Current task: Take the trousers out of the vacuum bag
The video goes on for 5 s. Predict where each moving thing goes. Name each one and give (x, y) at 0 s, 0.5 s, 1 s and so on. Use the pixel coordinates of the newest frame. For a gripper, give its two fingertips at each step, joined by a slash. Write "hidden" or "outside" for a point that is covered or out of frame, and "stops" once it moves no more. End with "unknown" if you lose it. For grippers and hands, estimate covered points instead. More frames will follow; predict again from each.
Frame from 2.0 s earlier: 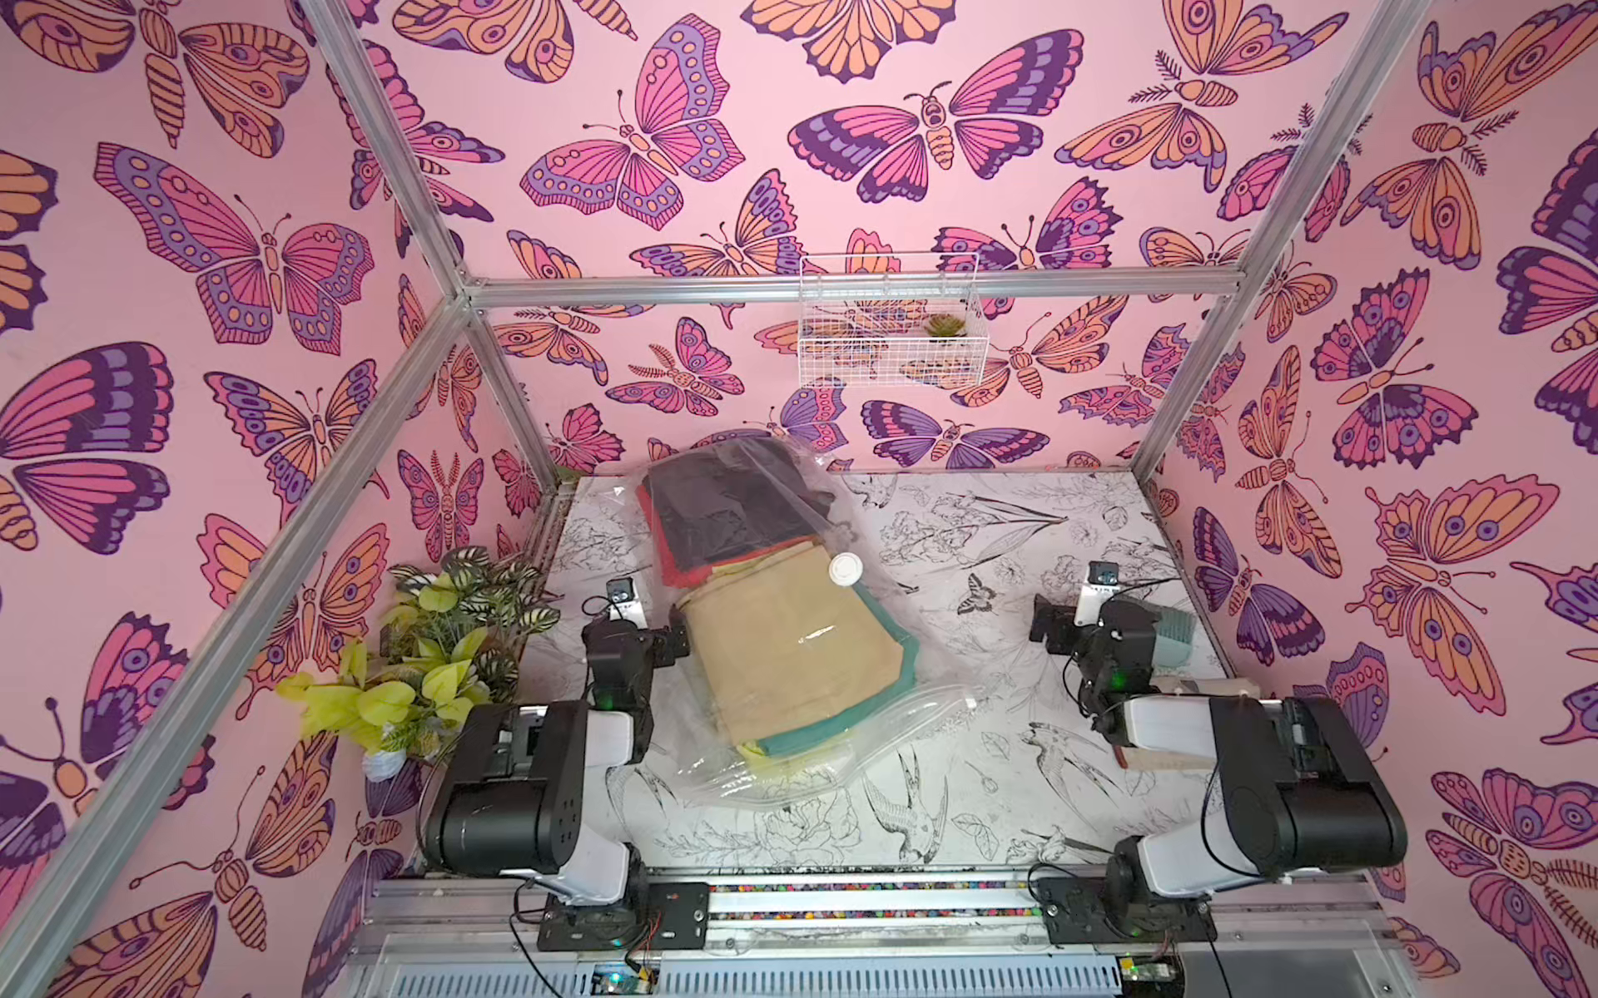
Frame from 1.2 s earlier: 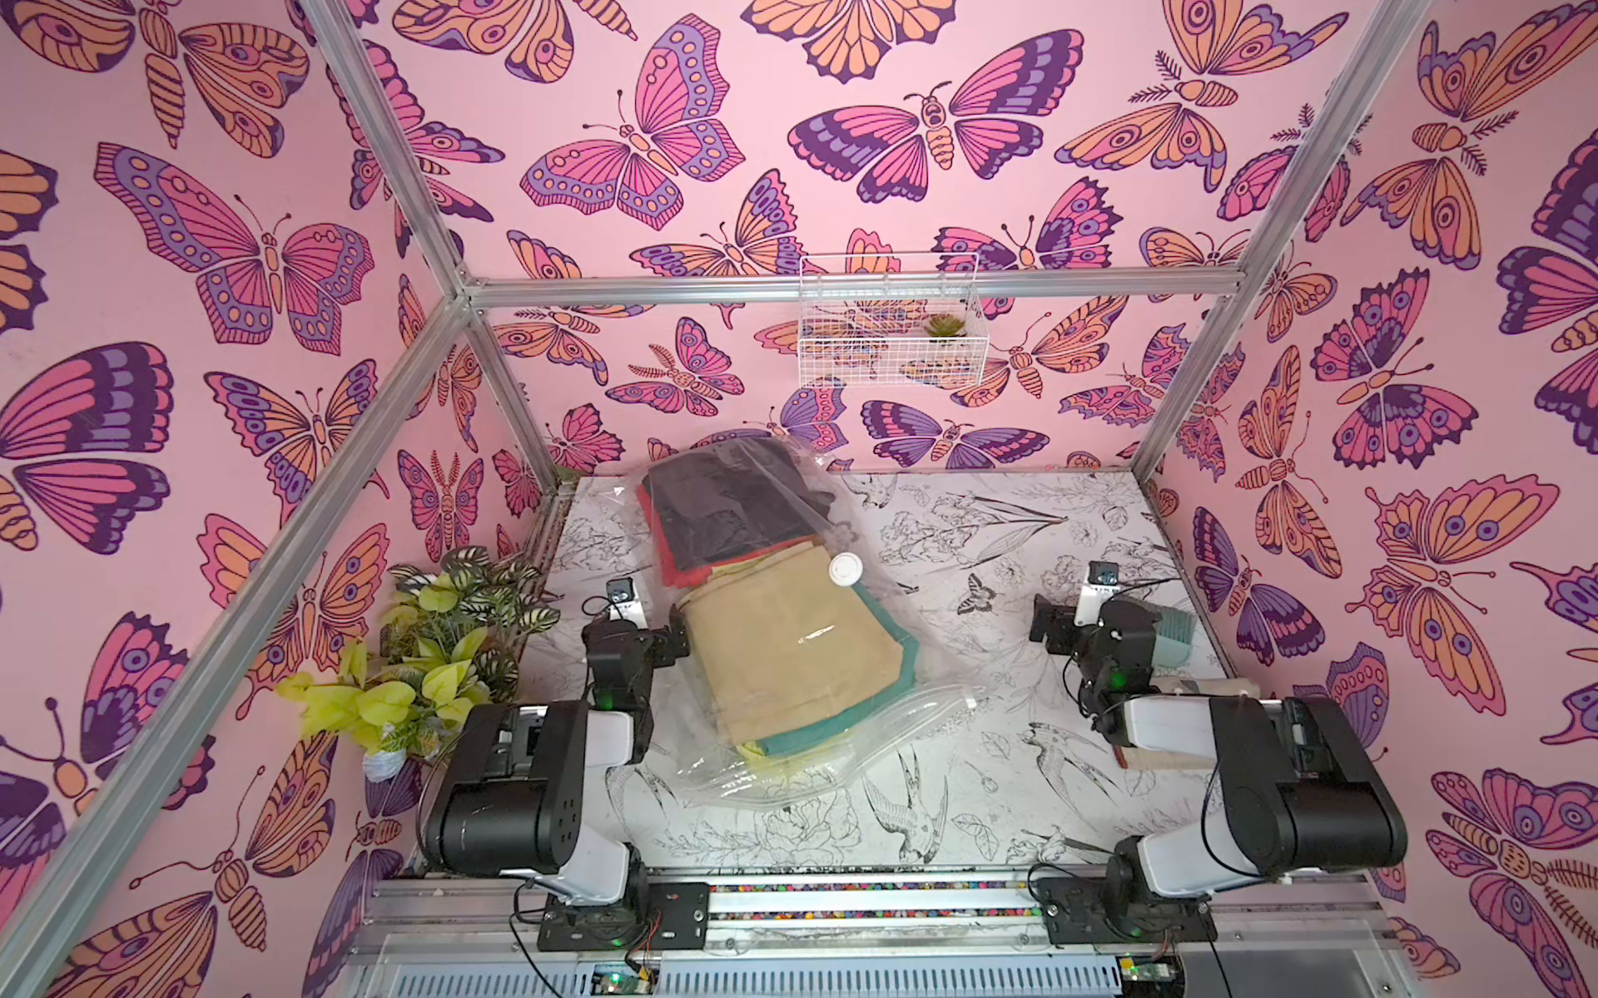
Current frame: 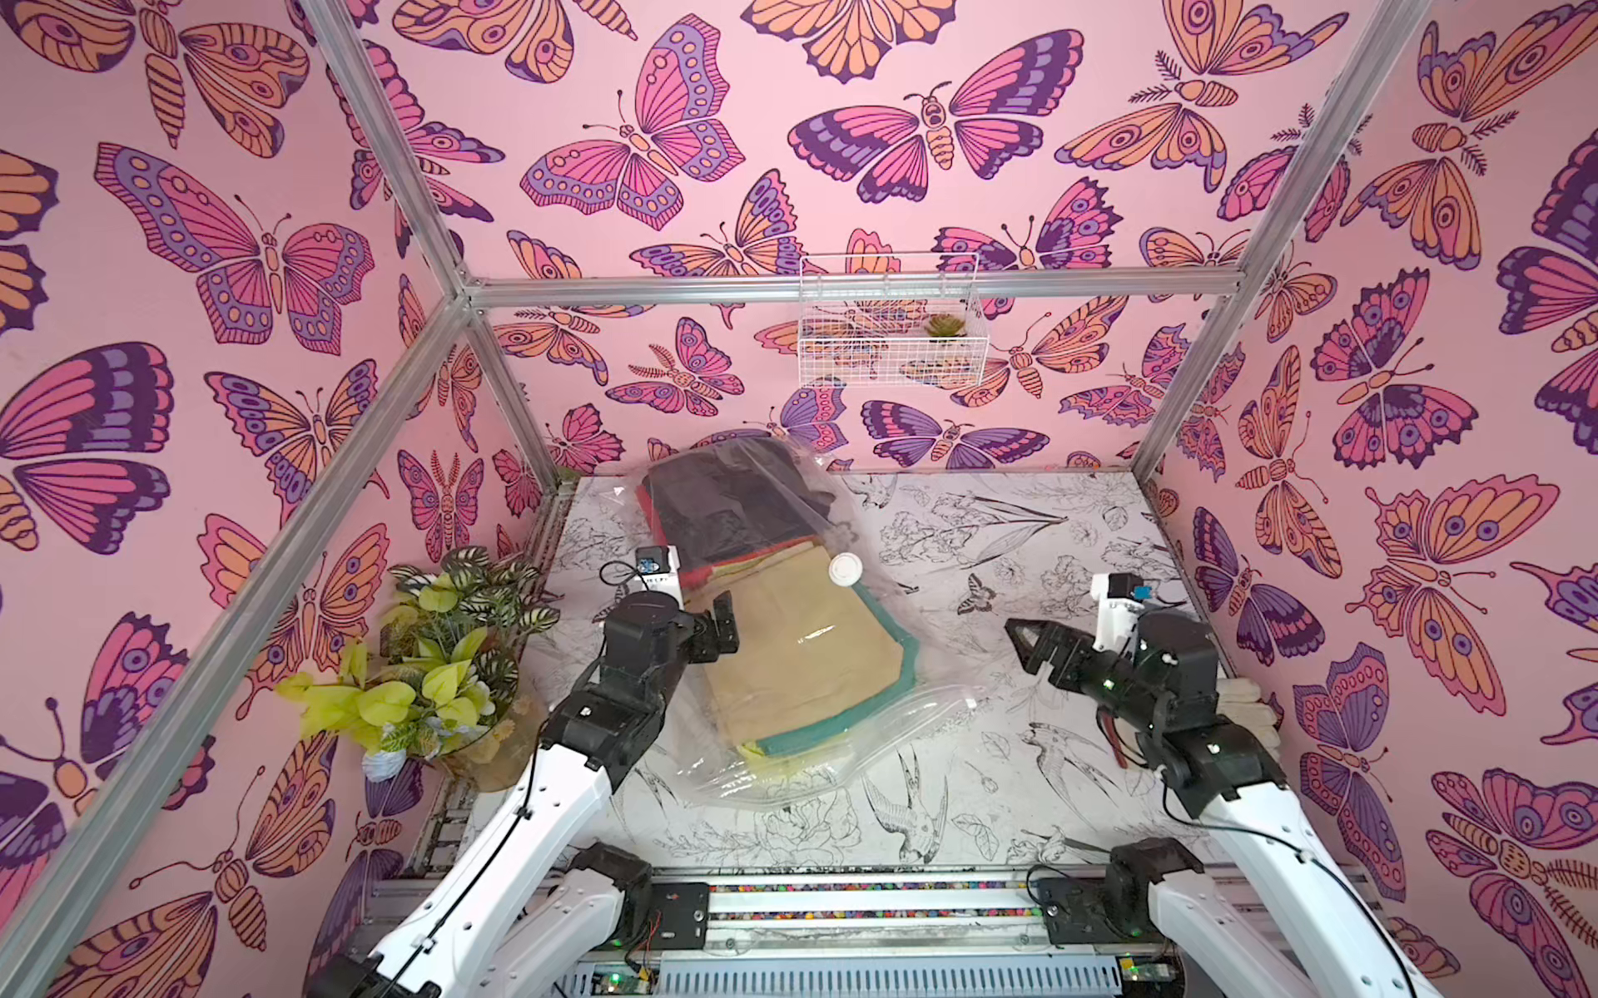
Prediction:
robot's left gripper: (657, 598)/(726, 593) (708, 652)/(772, 650) (781, 684)/(842, 712) (824, 718)/(869, 752) (816, 721)/(860, 765) (806, 723)/(840, 764) (823, 728)/(825, 729) (832, 690)/(834, 690) (838, 670)/(839, 671) stops
robot's right gripper: (1010, 621)/(1056, 636) (944, 719)/(977, 730) (926, 726)/(958, 738) (960, 730)/(994, 742) (972, 743)/(1006, 756) (971, 743)/(1006, 756) (963, 743)/(982, 750) (929, 721)/(940, 727) (885, 680)/(896, 688) (875, 687)/(891, 698) (877, 671)/(894, 685)

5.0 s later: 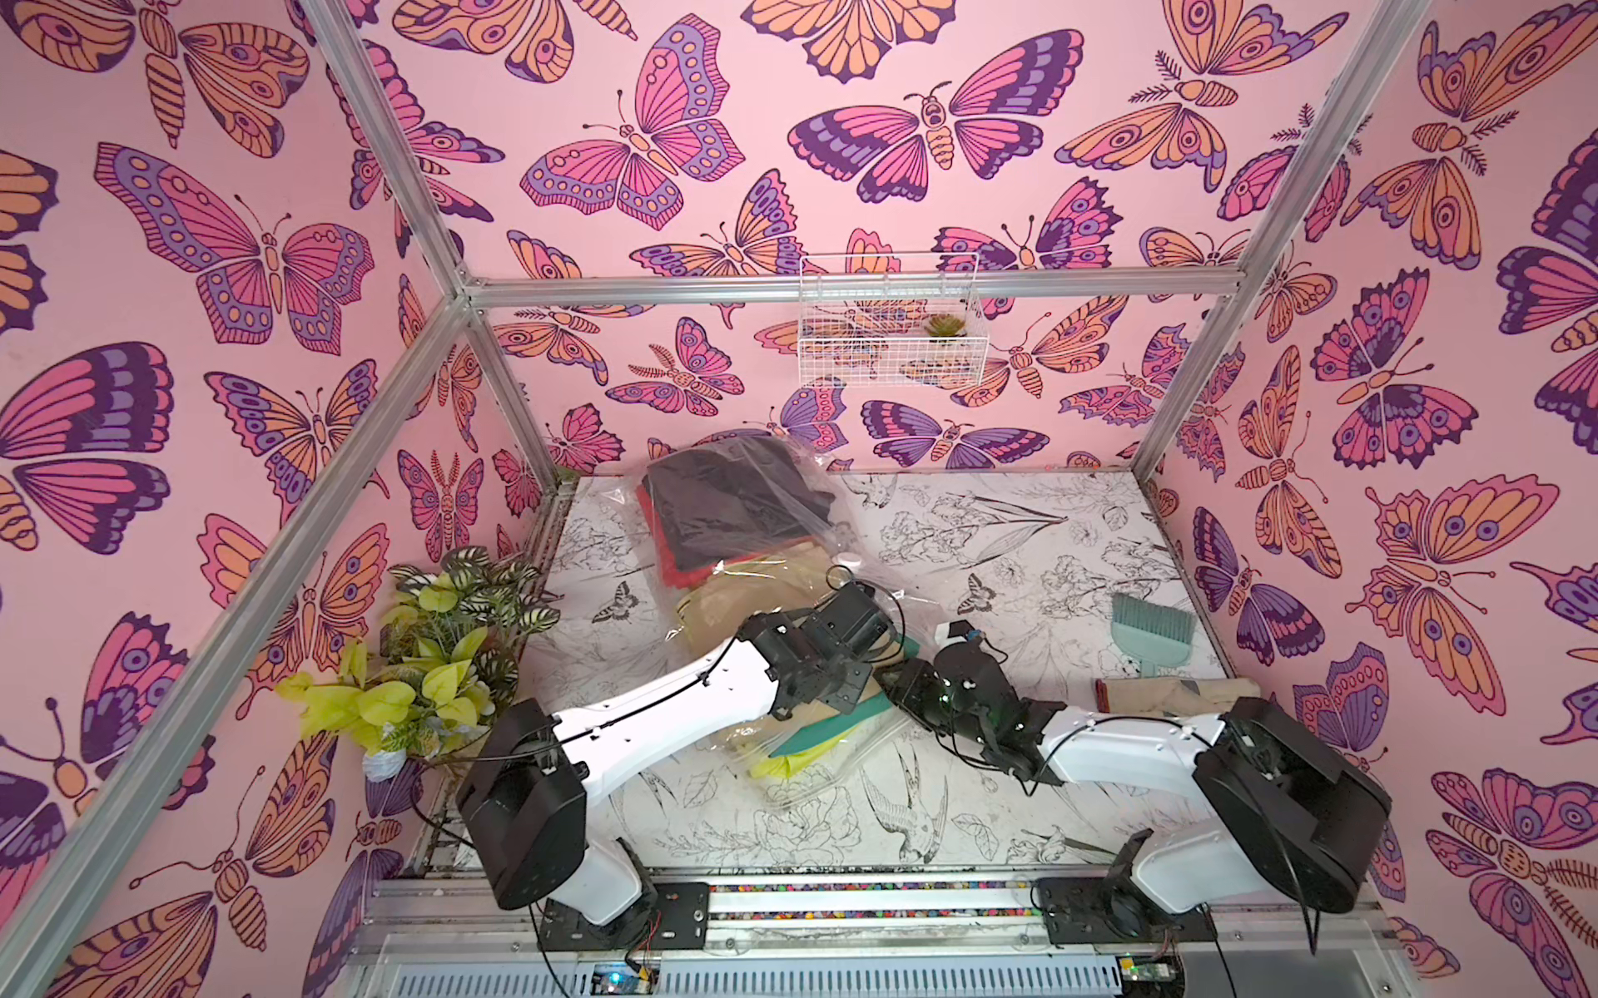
tan folded trousers: (789, 641) (789, 641) (789, 641) (789, 641) (789, 641) (790, 642) (800, 652) (824, 676) stops
robot's right gripper: (877, 674)/(894, 688) (871, 664)/(881, 672) (872, 660)/(886, 669) (862, 659)/(878, 669) (867, 658)/(884, 669) (872, 664)/(874, 665) (892, 657)/(895, 658) (925, 686)/(929, 687) (918, 692)/(940, 704) (908, 693)/(932, 705) (902, 682)/(931, 695)

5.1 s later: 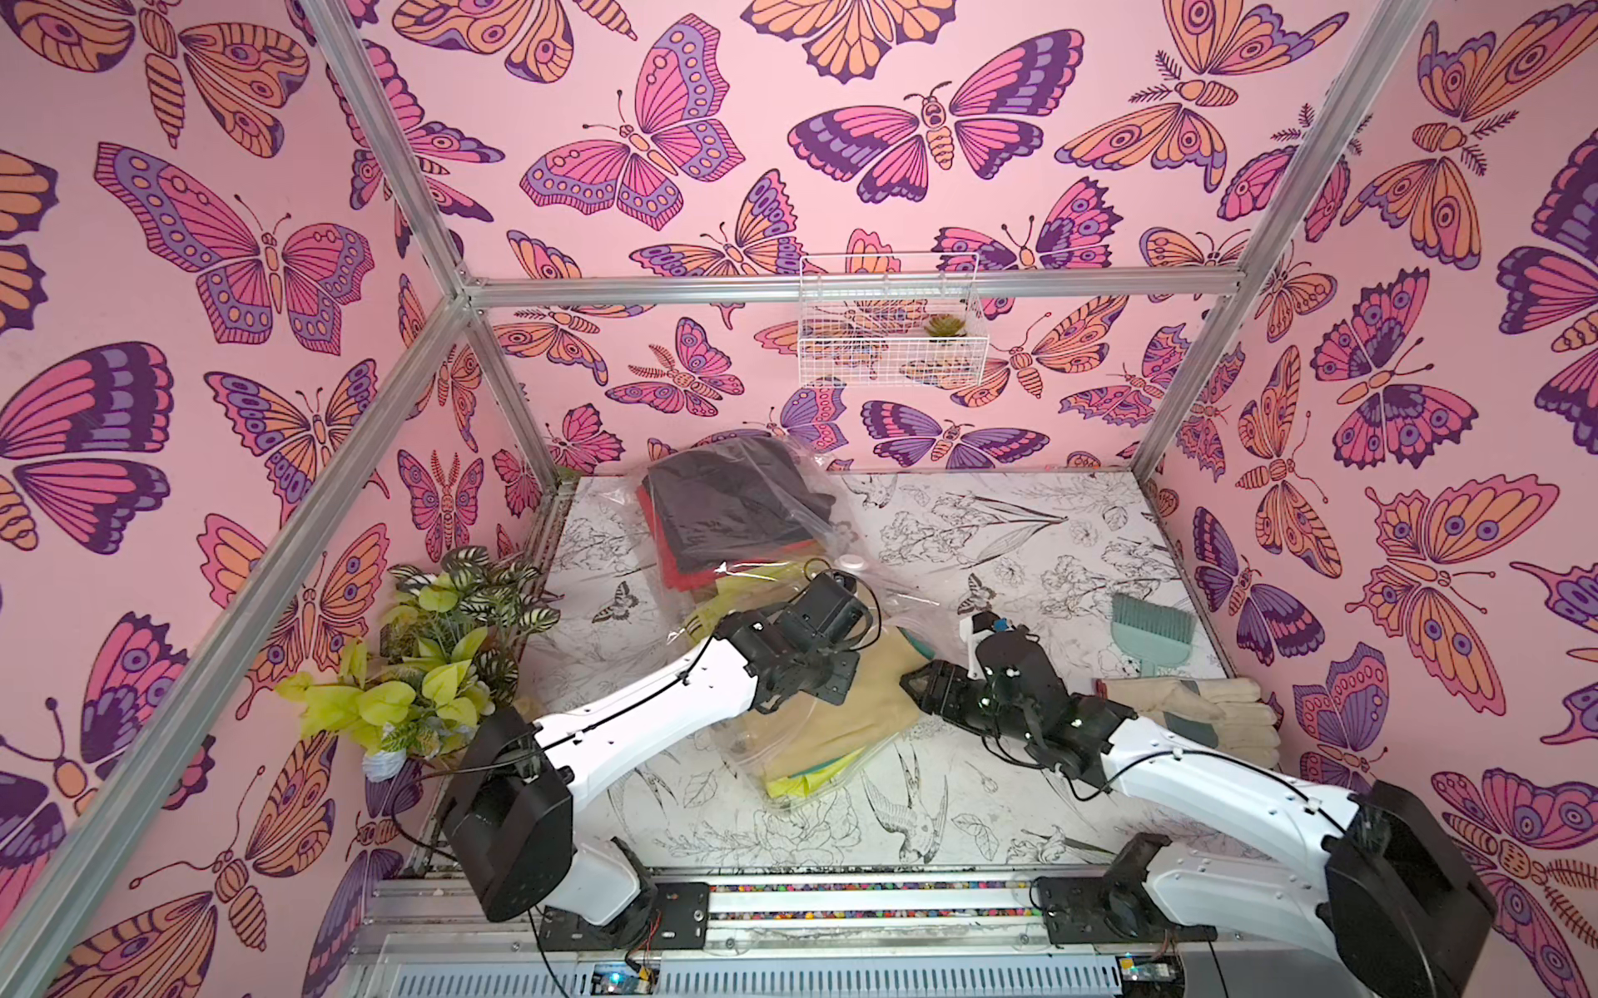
robot's left gripper: (830, 666)/(831, 666) (829, 667)/(831, 667) (830, 668)/(831, 668) (827, 668)/(829, 669) (843, 708)/(872, 735) (820, 740)/(865, 789) (810, 740)/(852, 785) (795, 738)/(821, 760) (807, 748)/(811, 751) stops
robot's right gripper: (902, 682)/(931, 695) (897, 687)/(926, 705) (894, 693)/(905, 701) (903, 683)/(906, 685) (909, 687)/(922, 697) (913, 695)/(916, 698) (924, 665)/(927, 668) (928, 661)/(930, 664) (930, 669)/(952, 695) (928, 709)/(959, 739) (907, 701)/(933, 728)

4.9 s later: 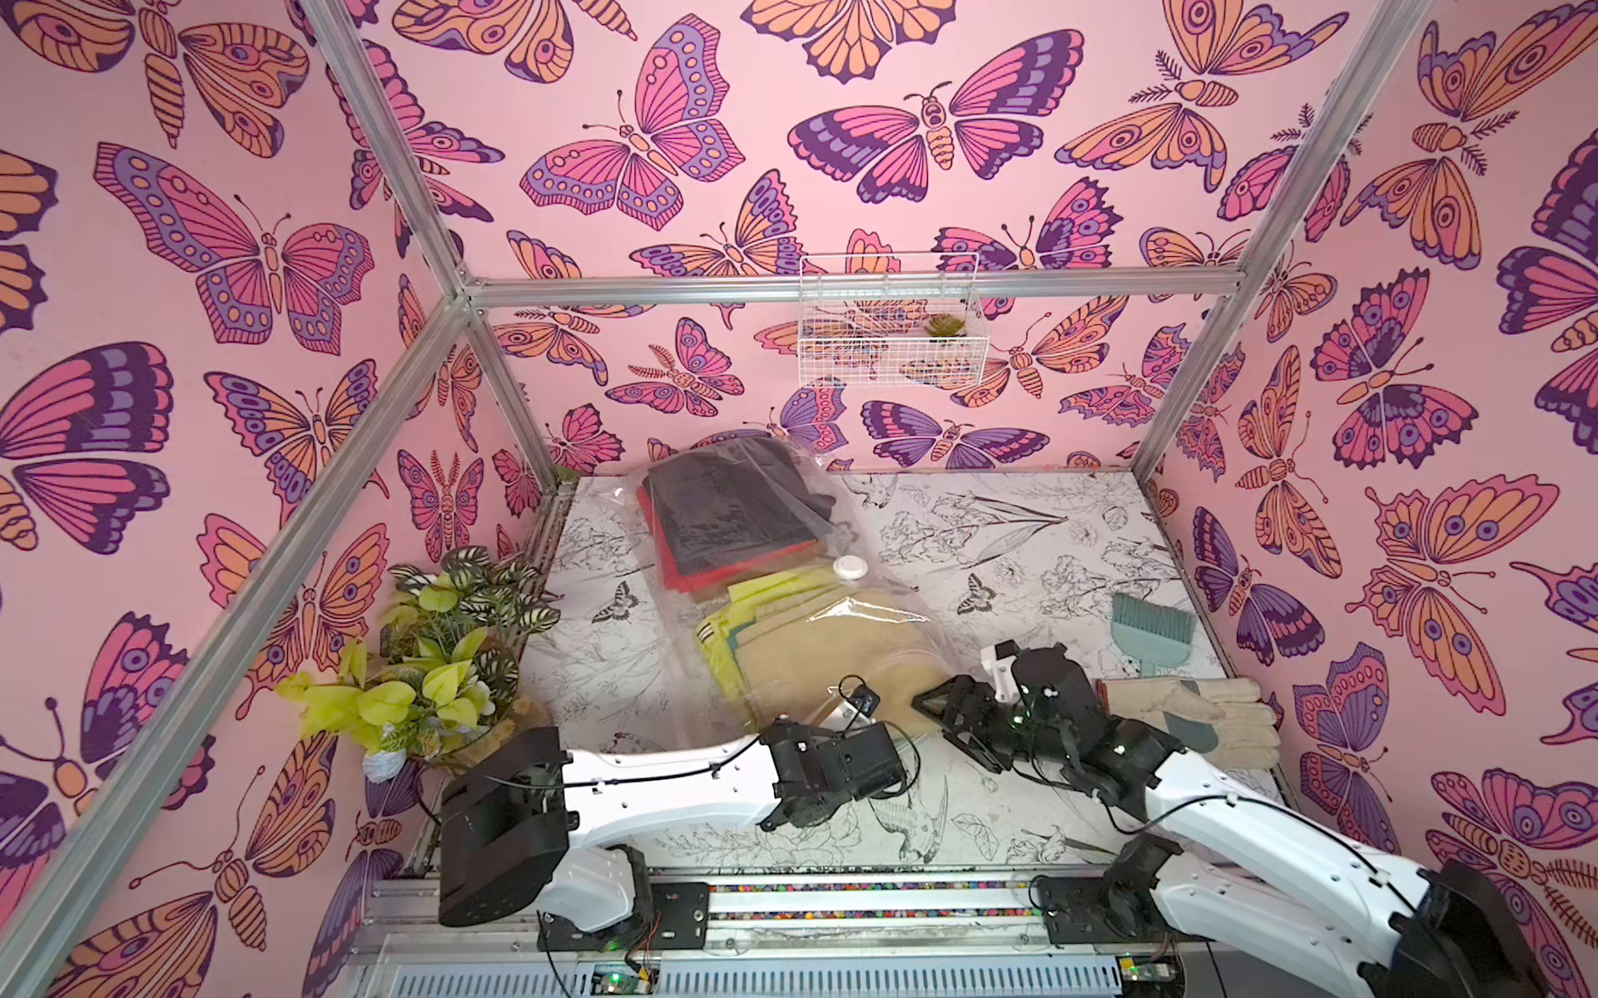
tan folded trousers: (836, 676) (836, 679) (870, 698) (938, 606) (969, 594) (996, 569) (1025, 531) (1015, 498) (1002, 492) (1012, 550) (1021, 600)
robot's left gripper: (811, 750)/(815, 753) (813, 752)/(818, 755) (846, 770)/(850, 774) (868, 763)/(873, 768) (894, 759)/(899, 764) (912, 741)/(917, 746) (909, 728)/(915, 733) (899, 724)/(904, 728) (881, 733)/(886, 738) (916, 579)/(921, 582) (939, 605)/(943, 609)
robot's right gripper: (915, 704)/(944, 734) (912, 697)/(918, 702) (932, 690)/(937, 692) (969, 716)/(972, 714) (990, 701)/(992, 697) (998, 658)/(1000, 653) (979, 603)/(984, 600) (961, 587)/(967, 585) (928, 599)/(932, 598) (966, 549)/(971, 548) (972, 538)/(978, 538)

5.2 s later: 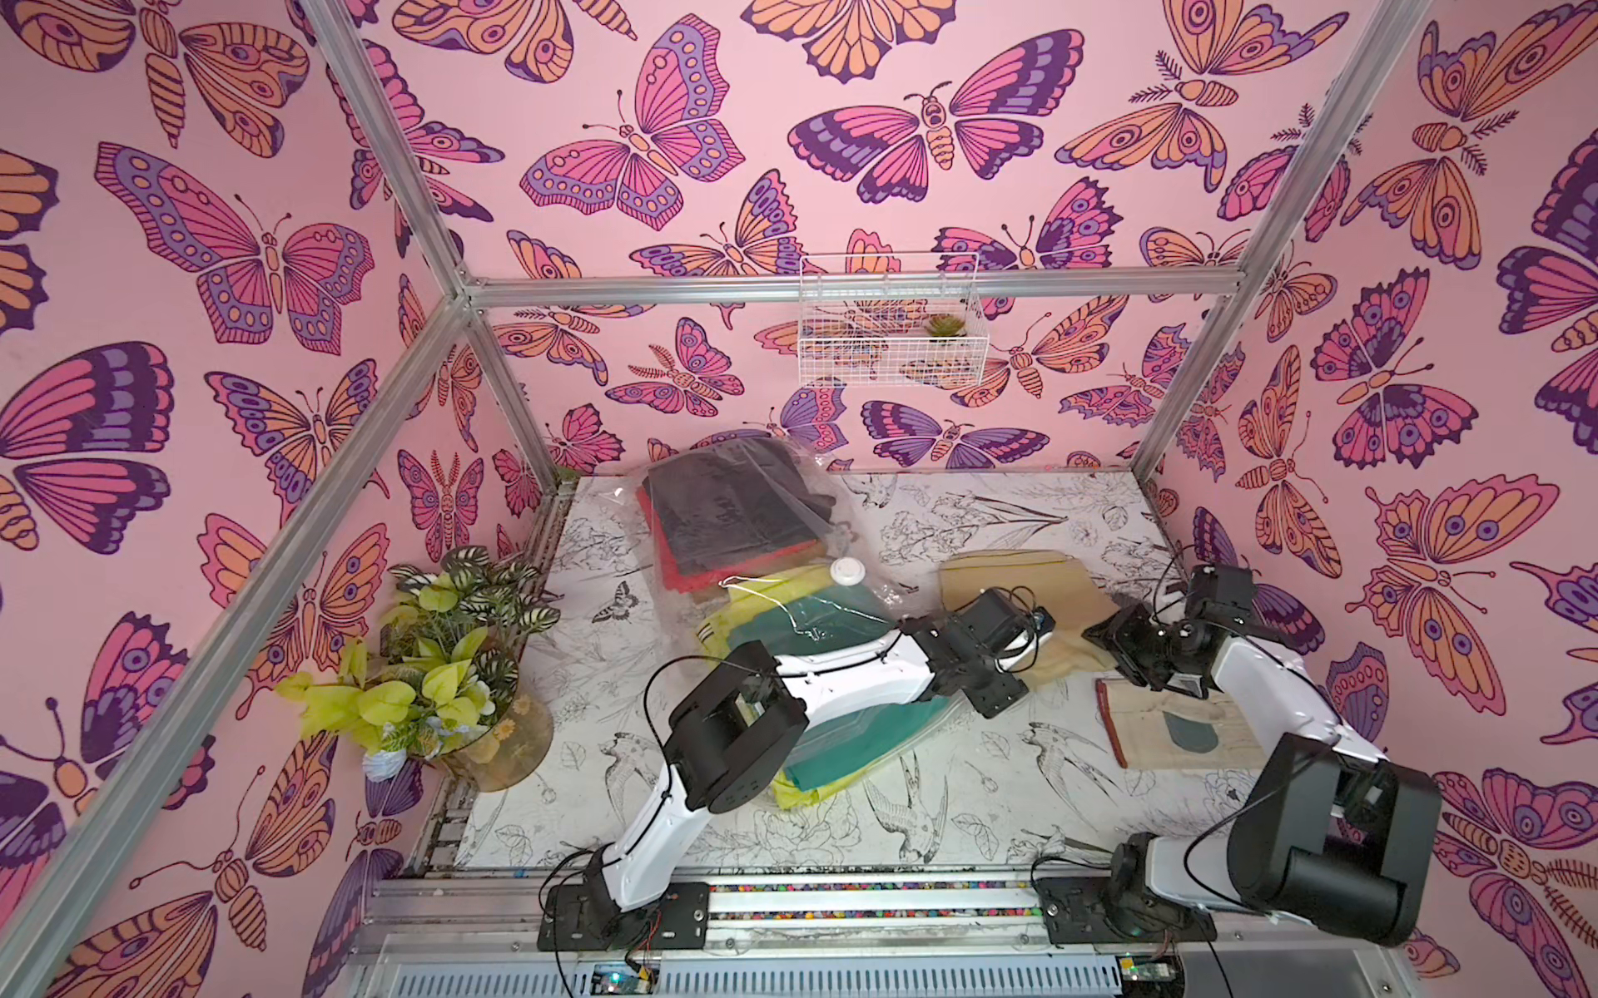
clear plastic vacuum bag: (782, 621) (782, 621) (782, 621) (782, 621) (781, 621) (779, 621) (768, 617) (748, 599) (737, 593) (745, 600) (753, 601)
teal folded garment: (836, 691) (836, 691) (836, 691) (836, 691) (836, 691) (834, 689) (827, 682) (803, 659) (788, 652) stops
yellow folded garment: (811, 686) (811, 686) (811, 686) (811, 686) (811, 686) (811, 686) (805, 682) (784, 661) (769, 654) stops
robot's left gripper: (988, 653)/(1018, 693) (986, 640)/(1034, 687) (991, 628)/(1040, 651) (974, 604)/(1020, 615) (949, 586)/(999, 597) (824, 578)/(881, 584) (782, 593)/(834, 591) (747, 565)/(796, 552) (746, 560)/(793, 544) (782, 578)/(836, 580) (794, 659)/(843, 677)
robot's right gripper: (1084, 632)/(1100, 652) (1119, 641)/(1172, 689) (1056, 631)/(1104, 671) (1033, 609)/(1076, 648) (1011, 592)/(1060, 620) (904, 659)/(957, 652) (869, 688)/(924, 675) (823, 635)/(875, 624) (823, 619)/(874, 609) (870, 640)/(920, 636) (898, 694)/(921, 700)

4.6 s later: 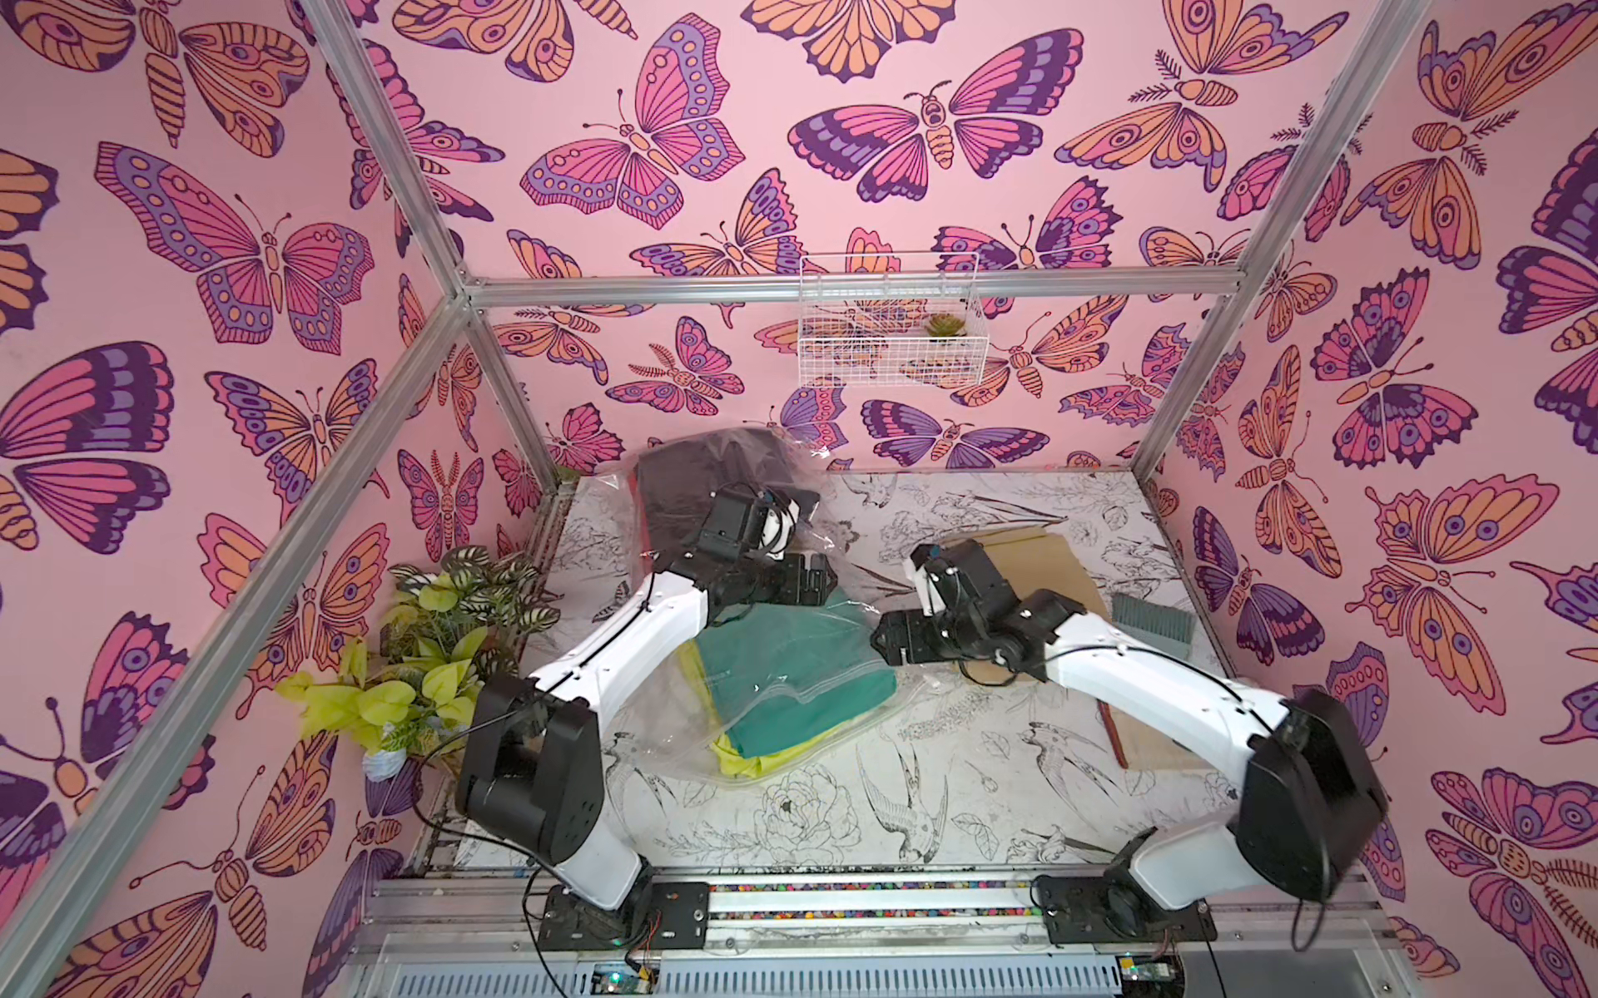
robot's left gripper: (782, 578)/(836, 580) (794, 659)/(843, 677) (808, 706)/(852, 736) (812, 724)/(852, 753) (807, 717)/(855, 751) (808, 708)/(856, 743) (808, 720)/(819, 727) (811, 723)/(815, 726) (810, 724)/(815, 727) (801, 724)/(819, 736) (802, 736)/(805, 738)
robot's right gripper: (870, 640)/(920, 636) (898, 694)/(921, 700) (877, 686)/(902, 698) (874, 684)/(885, 689) (906, 650)/(907, 651) (917, 654)/(918, 654) (914, 655)/(918, 658) (892, 662)/(919, 682) (896, 674)/(929, 696) (894, 680)/(901, 685) (893, 671)/(898, 674)

